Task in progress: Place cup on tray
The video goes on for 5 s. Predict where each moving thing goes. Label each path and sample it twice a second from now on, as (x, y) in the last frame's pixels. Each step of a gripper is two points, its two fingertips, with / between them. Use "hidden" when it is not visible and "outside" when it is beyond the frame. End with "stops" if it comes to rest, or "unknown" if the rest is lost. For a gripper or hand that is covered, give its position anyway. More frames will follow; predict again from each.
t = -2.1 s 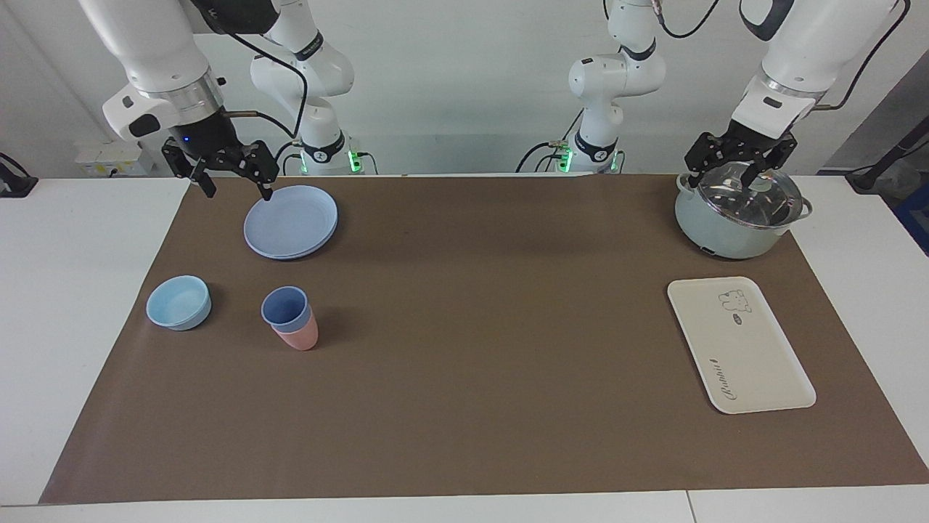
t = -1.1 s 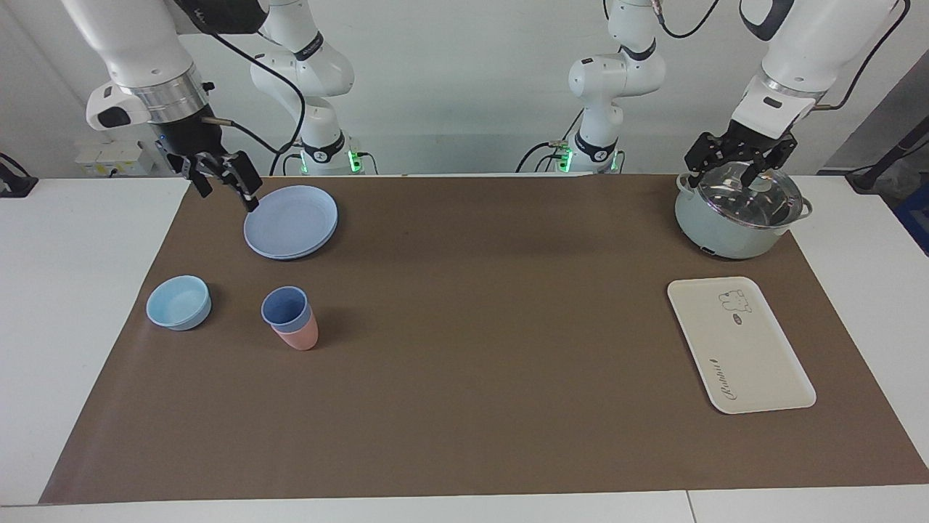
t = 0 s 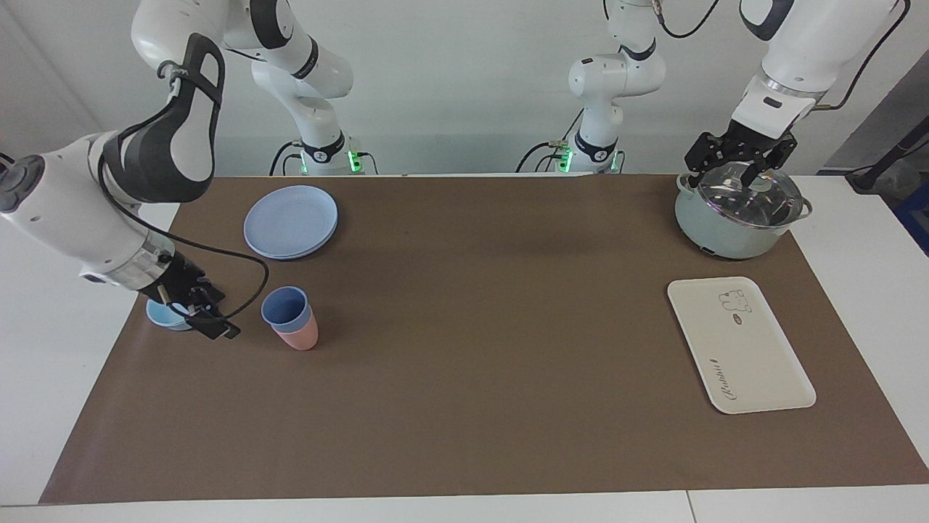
blue cup: (289, 314) (289, 314) (289, 314) (289, 314) (293, 312) (306, 308) (348, 296) (411, 279) (468, 267) (483, 266) (484, 265)
pink cup: (293, 325) (293, 325) (293, 325) (294, 325) (298, 324) (310, 321) (349, 308) (409, 291) (462, 279) (476, 279) (476, 279)
robot's left gripper: (695, 184)/(744, 183) (695, 184)/(744, 183) (695, 184)/(744, 183) (695, 184)/(744, 183) (695, 184)/(744, 183) (695, 184)/(744, 183) (691, 195)/(736, 190) (622, 216)/(657, 206) (510, 220)/(545, 217) (491, 261)/(521, 256) (500, 264)/(507, 263)
robot's right gripper: (220, 298)/(234, 331) (239, 328)/(249, 363) (263, 336)/(272, 371) (280, 329)/(289, 363) (293, 322)/(301, 356) (311, 315)/(317, 346) (355, 301)/(363, 329) (420, 286)/(428, 315) (462, 276)/(468, 307) (472, 275)/(477, 305) (471, 275)/(477, 306)

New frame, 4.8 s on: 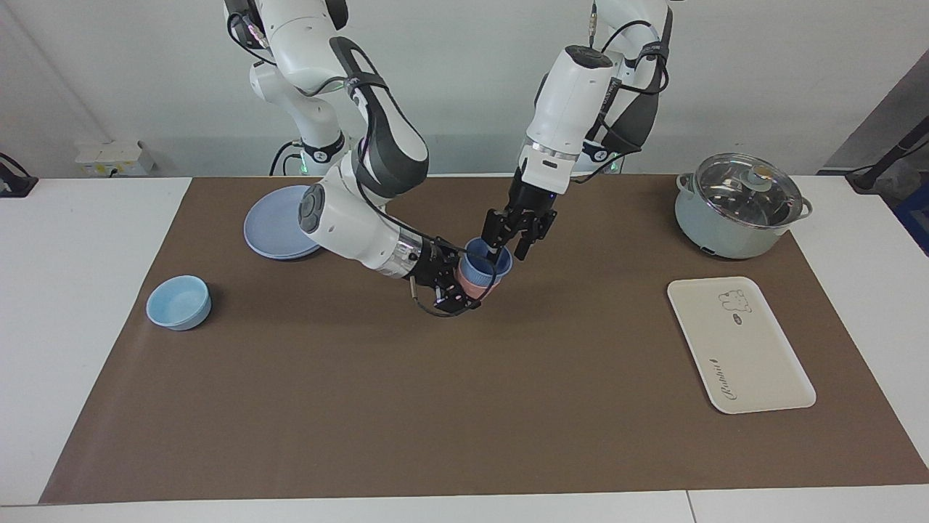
blue cup: (483, 266) (485, 263) (508, 230) (671, 247) (747, 271) (728, 312) stops
pink cup: (476, 279) (476, 279) (476, 279) (428, 299) (359, 313) (286, 318) (280, 319) stops
robot's left gripper: (496, 264)/(513, 260) (503, 262)/(505, 262) (550, 209)/(552, 208) (699, 237)/(701, 236) (776, 283)/(777, 282) (748, 308)/(752, 306) (738, 295)/(771, 288) (705, 227)/(752, 229) (636, 223)/(681, 224) (641, 224)/(687, 223) (687, 200)/(736, 199)
robot's right gripper: (472, 275)/(477, 305) (470, 277)/(475, 308) (471, 276)/(476, 307) (430, 296)/(429, 328) (346, 308)/(336, 342) (300, 311)/(289, 343) (294, 313)/(284, 343) (293, 314)/(283, 343) (280, 312)/(267, 345) (237, 307)/(235, 336) (191, 289)/(217, 304)

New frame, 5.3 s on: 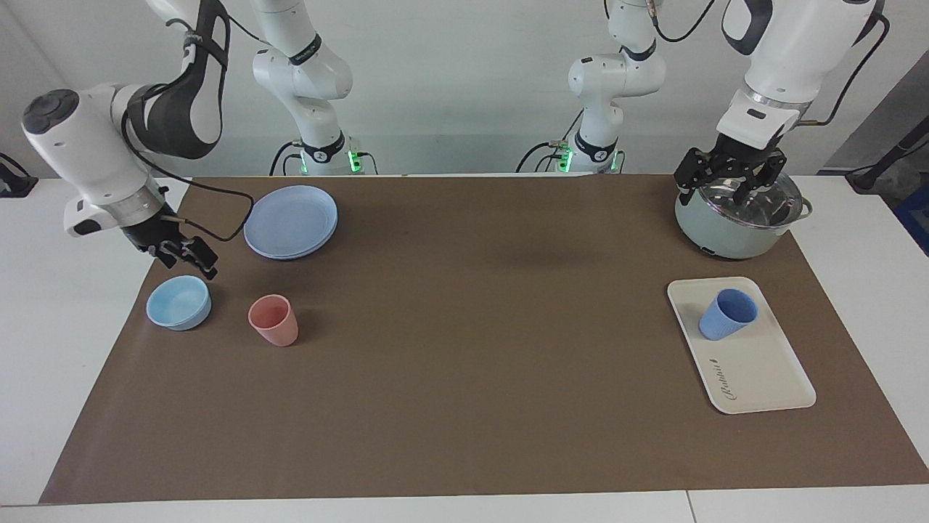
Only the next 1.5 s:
robot's right gripper: (173, 267)/(211, 278) (218, 226)/(267, 229) (202, 190)/(253, 193) (197, 193)/(250, 197)

